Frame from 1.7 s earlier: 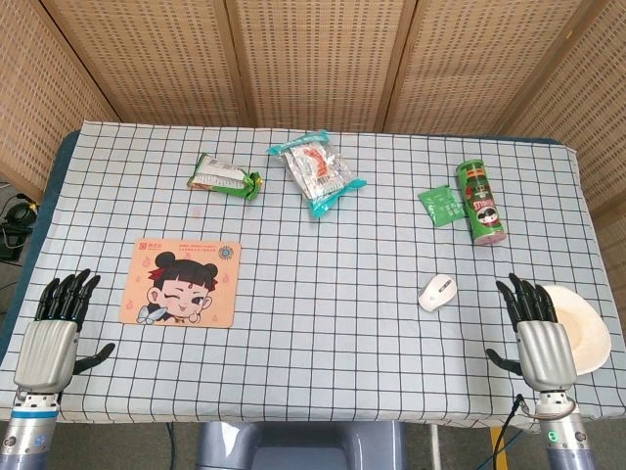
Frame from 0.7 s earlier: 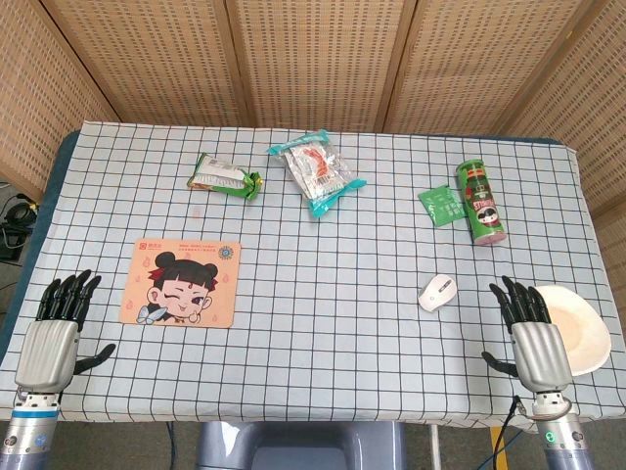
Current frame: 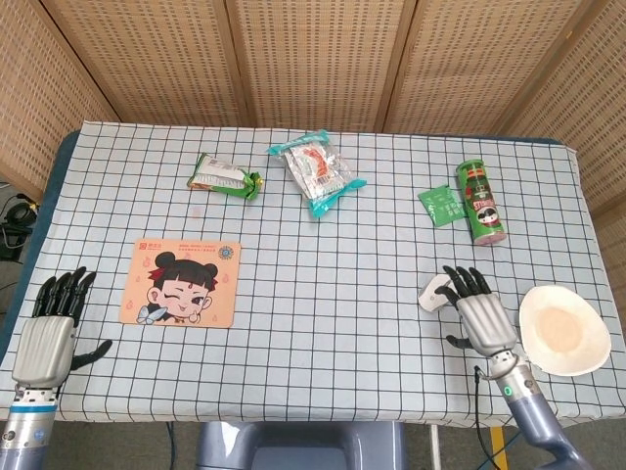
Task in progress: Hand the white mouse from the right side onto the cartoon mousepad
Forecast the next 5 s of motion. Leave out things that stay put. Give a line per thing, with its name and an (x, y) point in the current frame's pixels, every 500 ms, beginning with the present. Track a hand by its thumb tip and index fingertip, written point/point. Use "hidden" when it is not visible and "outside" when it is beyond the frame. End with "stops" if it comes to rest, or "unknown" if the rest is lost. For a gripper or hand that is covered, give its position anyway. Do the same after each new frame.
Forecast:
white computer mouse: (437, 293) (437, 293) (437, 293) (435, 293) (429, 292) (412, 289) (364, 291) (329, 298) (316, 303) (312, 301) (312, 297)
left robot hand: (111, 342)/(95, 272) (111, 339)/(95, 271) (110, 338)/(94, 270) (109, 337)/(93, 269) (108, 336)/(92, 268) (106, 335)/(89, 266) (103, 332)/(85, 264) (101, 331)/(83, 264) stops
right robot hand: (447, 338)/(435, 291) (446, 324)/(430, 274) (444, 320)/(429, 274) (439, 315)/(425, 278) (431, 311)/(418, 280) (415, 307)/(401, 278) (371, 305)/(349, 281) (339, 309)/(311, 292) (327, 312)/(294, 301) (323, 310)/(289, 299) (325, 308)/(286, 293)

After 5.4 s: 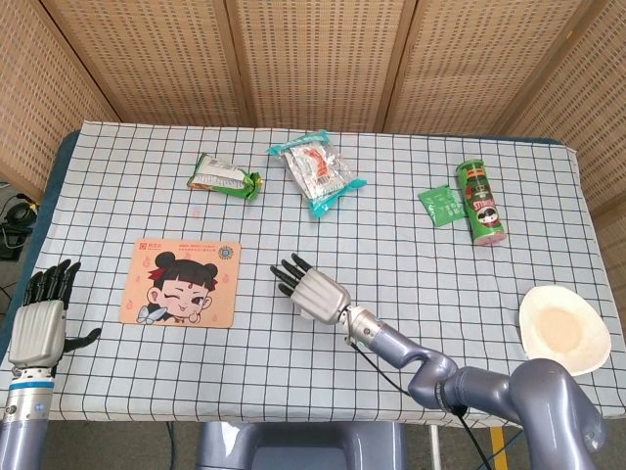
white computer mouse: (312, 297) (312, 297) (312, 297) (312, 297) (312, 297) (312, 297) (312, 297) (312, 297) (312, 296) (287, 290) (225, 278)
left robot hand: (100, 329)/(80, 263) (103, 331)/(84, 263) (107, 333)/(90, 265) (111, 333)/(97, 266) (169, 304)/(176, 246) (229, 298)/(264, 254) (265, 300)/(308, 266) (292, 302)/(333, 276) (303, 302)/(340, 283) (276, 297)/(310, 280) (214, 288)/(246, 266)
right robot hand: (327, 309)/(279, 286) (372, 302)/(332, 256) (420, 308)/(405, 256) (468, 330)/(464, 273) (481, 327)/(482, 269) (488, 322)/(493, 263) (497, 315)/(506, 257) (503, 311)/(514, 255) stops

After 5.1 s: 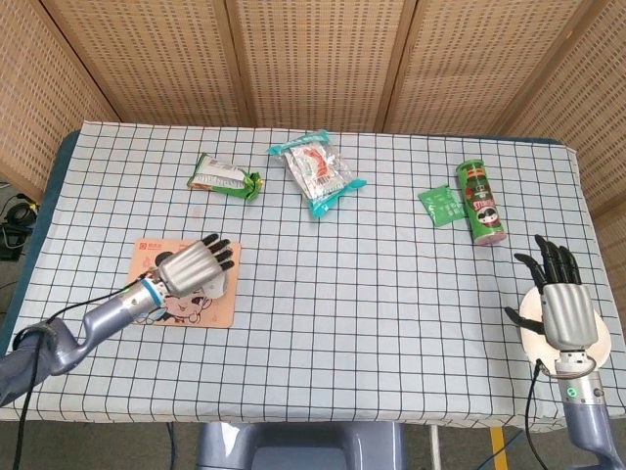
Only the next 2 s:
white computer mouse: (213, 276) (168, 277) (181, 286) stops
left robot hand: (202, 286)/(233, 263) (156, 289)/(185, 264) (168, 298)/(201, 276) (165, 300)/(215, 269) (158, 292)/(215, 252)

